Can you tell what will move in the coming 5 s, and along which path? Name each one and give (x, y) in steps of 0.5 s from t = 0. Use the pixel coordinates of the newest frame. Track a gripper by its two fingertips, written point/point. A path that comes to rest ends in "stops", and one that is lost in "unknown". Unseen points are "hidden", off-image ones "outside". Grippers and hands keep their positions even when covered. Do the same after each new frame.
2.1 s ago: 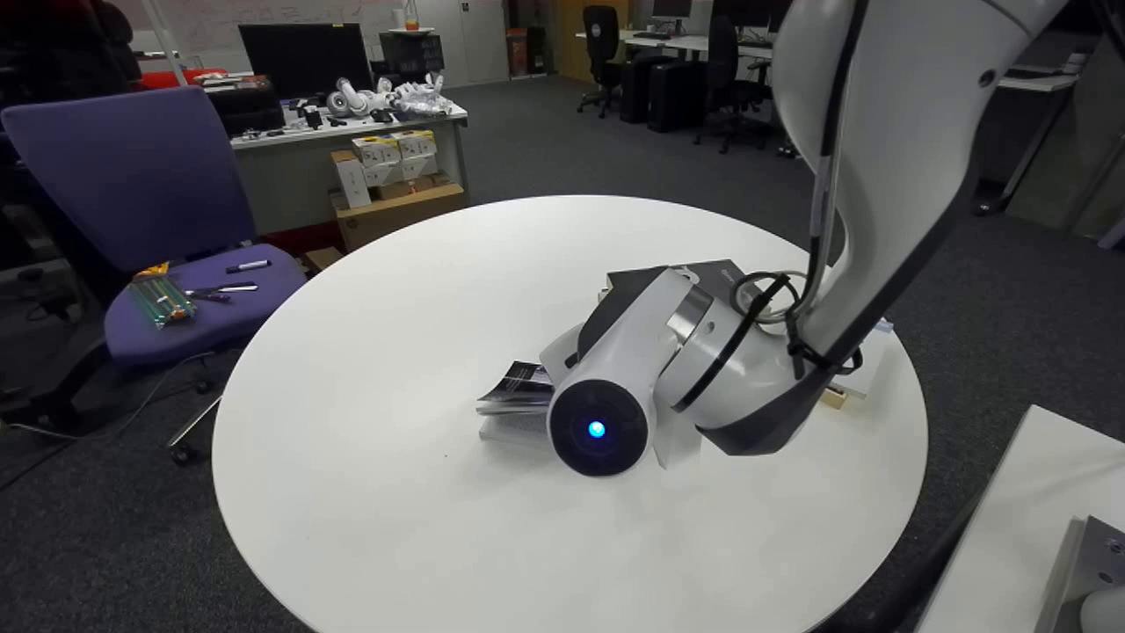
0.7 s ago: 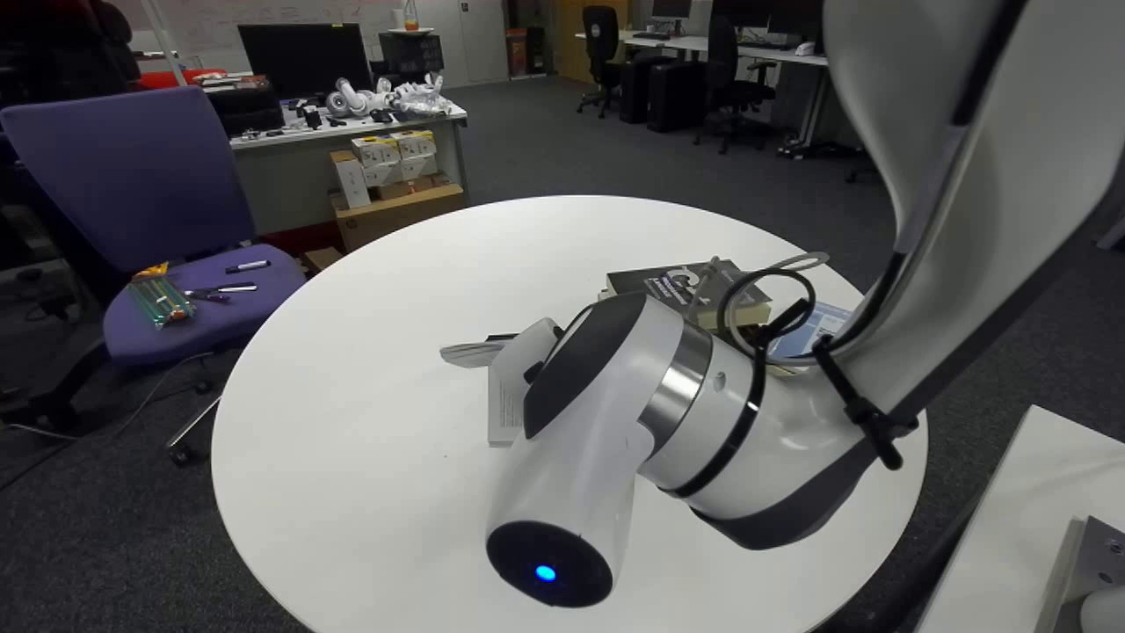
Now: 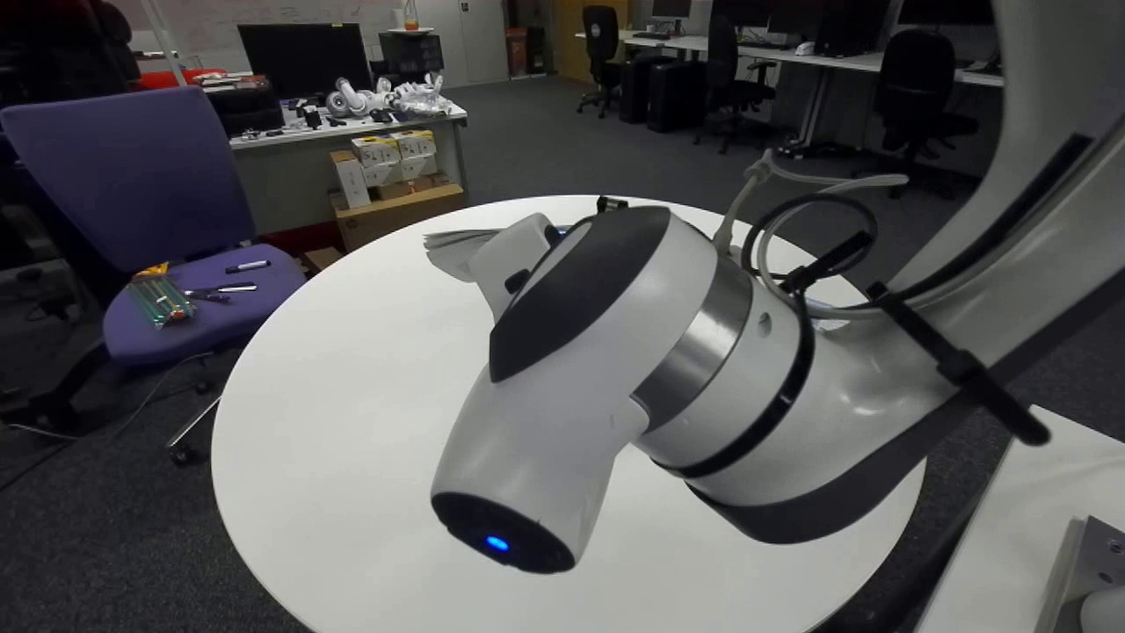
dark glossy paperback with blue cover art: (527, 295) (568, 257) (643, 278) (696, 280) (751, 267) (724, 270) (698, 273) (673, 276) (669, 274) (670, 267) (709, 244)
gripper: (611, 222)/(609, 231) (641, 181)/(638, 190) (693, 210)/(691, 219) (742, 223)/(741, 230) (795, 209)/(793, 216) (830, 156)/(828, 163) (766, 186)/(765, 193) (720, 239)/(719, 245) (701, 321)/(700, 326) (724, 253)/(720, 257) (782, 196)/(779, 201)

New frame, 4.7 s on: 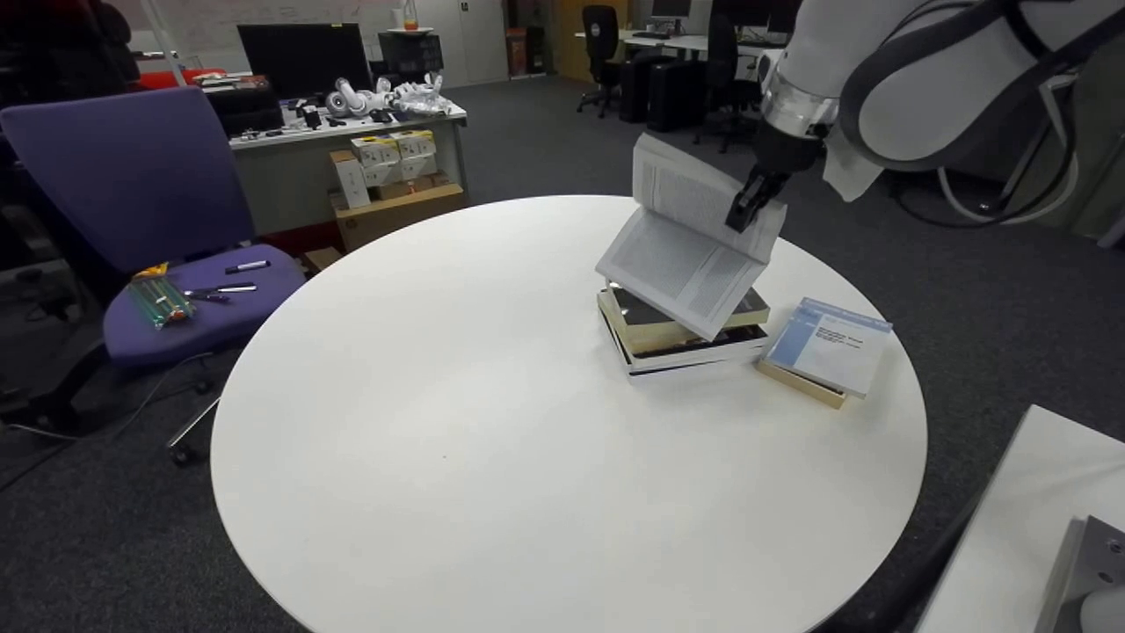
dark glossy paperback with blue cover art: (694, 237) (716, 247) (738, 257) (753, 265) (740, 261) (722, 270) (707, 278) (692, 280) stops
gripper: (747, 221)/(743, 225) (785, 206)/(782, 212) (781, 238)/(781, 244) (796, 227)/(798, 233) (772, 217)/(774, 223) (759, 237)/(761, 243) (748, 263)/(751, 269) (728, 253)/(731, 259) (718, 260)/(721, 265) (720, 272)/(723, 277) (721, 266)/(736, 296)

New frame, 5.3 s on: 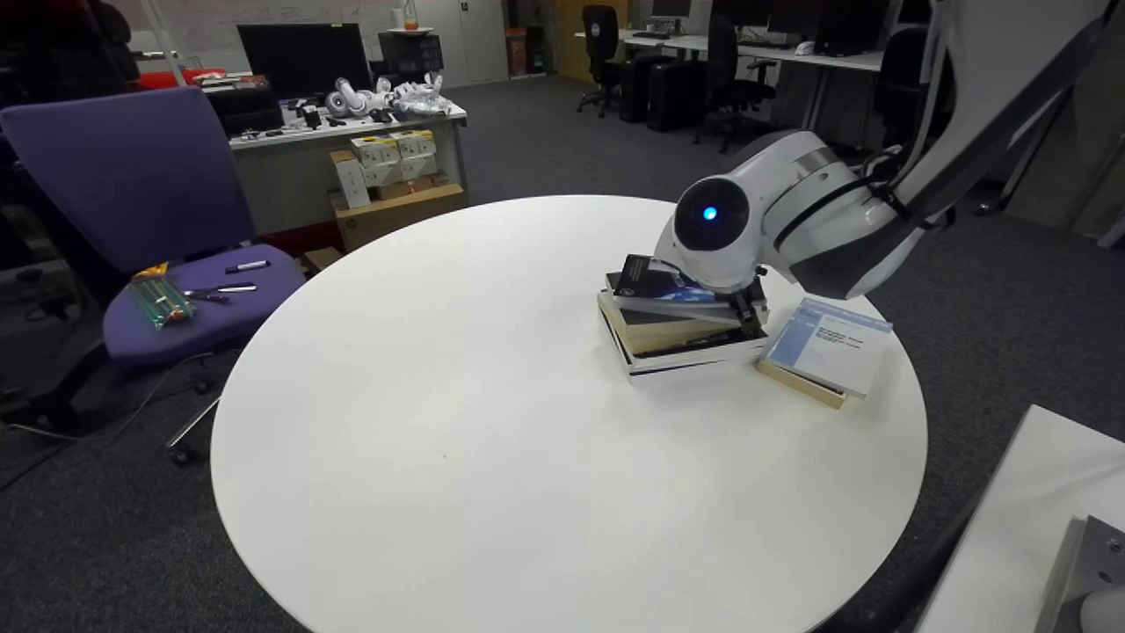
gripper: (721, 265)/(740, 309) (723, 287)/(737, 332) (720, 294)/(724, 333) (704, 315)/(703, 351) (694, 337)/(697, 380) (724, 376)/(729, 421) (724, 378)/(729, 424) (722, 357)/(716, 395) (723, 344)/(709, 376) (737, 320)/(717, 347) (745, 313)/(723, 338)

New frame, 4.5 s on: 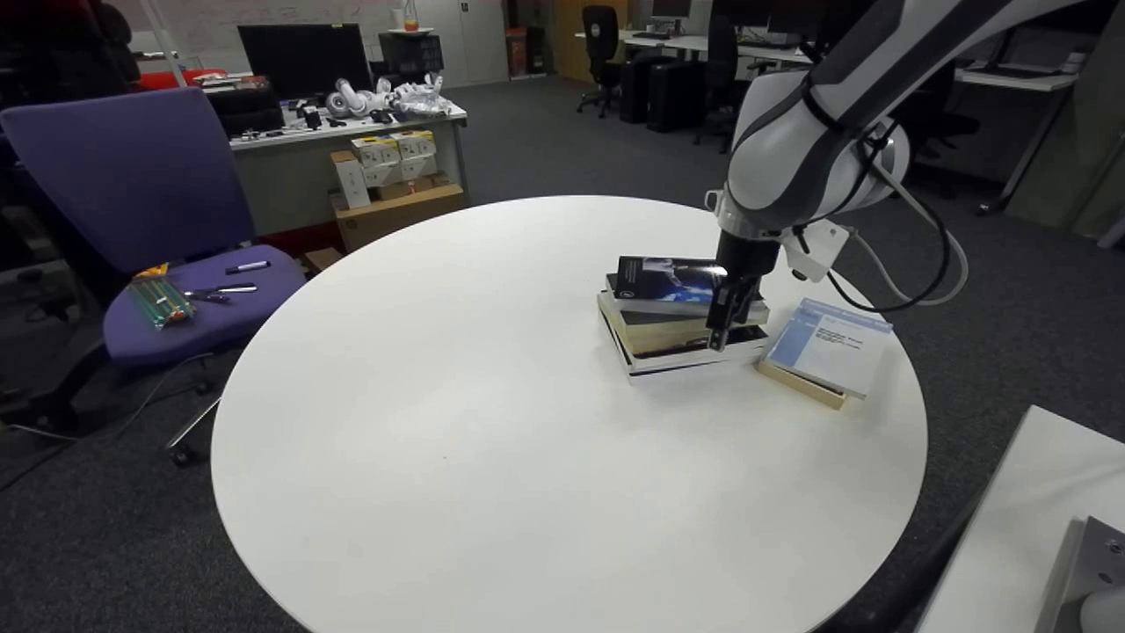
gripper: (736, 322)/(716, 349) (745, 314)/(723, 338) (741, 320)/(719, 345) (699, 258)/(669, 275) (700, 155)/(660, 157) (681, 176)/(639, 169) (670, 192)/(629, 184) (674, 198)/(633, 192) (664, 232)/(624, 230) (656, 277)/(617, 279) (641, 286)/(603, 295)

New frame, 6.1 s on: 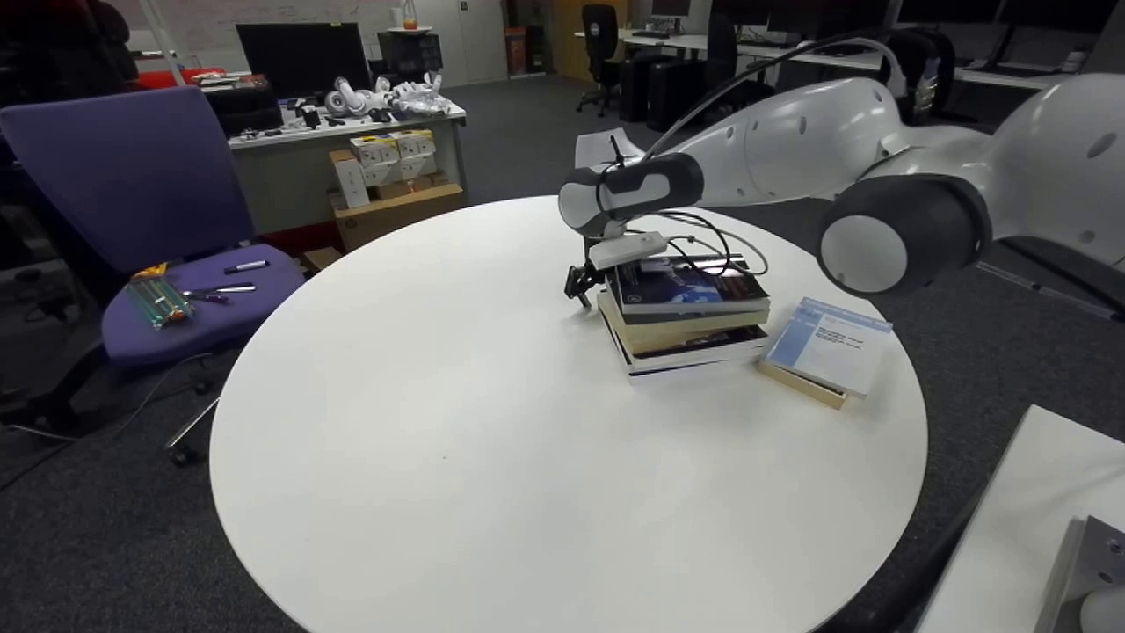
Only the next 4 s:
gripper: (625, 301)/(588, 313) (617, 316)/(580, 331) (618, 303)/(581, 316) (639, 288)/(601, 298) (651, 302)/(611, 312) (656, 309)/(616, 319) (661, 306)/(621, 316) (637, 269)/(596, 279) (652, 225)/(605, 238)

